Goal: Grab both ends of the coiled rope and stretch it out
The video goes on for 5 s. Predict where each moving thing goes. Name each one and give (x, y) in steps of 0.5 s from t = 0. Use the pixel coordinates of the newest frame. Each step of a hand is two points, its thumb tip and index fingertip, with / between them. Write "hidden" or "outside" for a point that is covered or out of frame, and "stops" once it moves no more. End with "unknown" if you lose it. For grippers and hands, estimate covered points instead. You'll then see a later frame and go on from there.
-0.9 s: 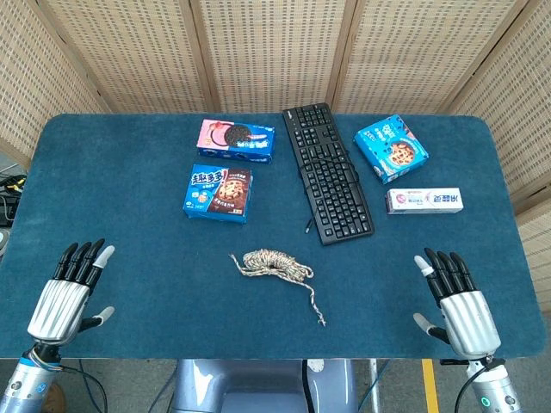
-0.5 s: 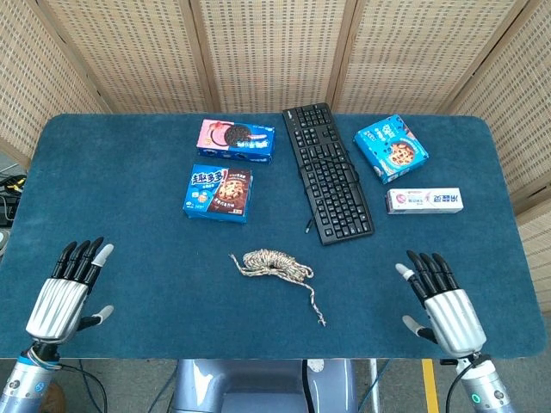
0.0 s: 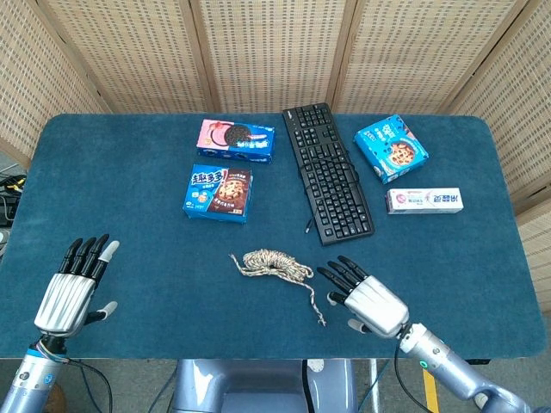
left hand: (116, 304)/(118, 242) (121, 306)/(125, 245) (123, 307)/(129, 248) (125, 308)/(132, 249) (125, 308)/(132, 249) (126, 308)/(133, 249) (161, 298)/(175, 250) (202, 284)/(220, 253) (230, 270)/(241, 250) (235, 266)/(244, 253) (236, 264)/(242, 254)
right hand: (349, 322)/(331, 300) (325, 320)/(311, 305) (316, 317)/(307, 306) (316, 314)/(310, 305) (314, 312)/(310, 305) (312, 308)/(309, 303) (319, 305)/(315, 299) (325, 302)/(319, 295) (330, 300)/(324, 293) stops

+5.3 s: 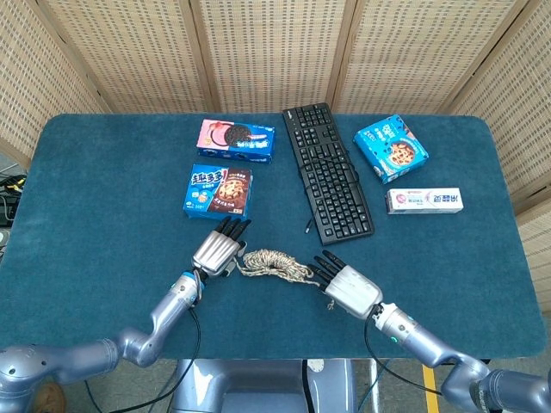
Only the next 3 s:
left hand: (236, 262)/(241, 254) (235, 262)/(239, 255) (237, 262)/(240, 256) (234, 259)/(236, 254) (209, 245)/(212, 241) (176, 235)/(178, 230) (160, 244)/(165, 207)
right hand: (331, 298)/(325, 291) (333, 298)/(327, 292) (335, 298)/(329, 292) (339, 296)/(332, 289) (354, 285)/(347, 278) (388, 277)/(382, 270) (403, 282)/(394, 246)

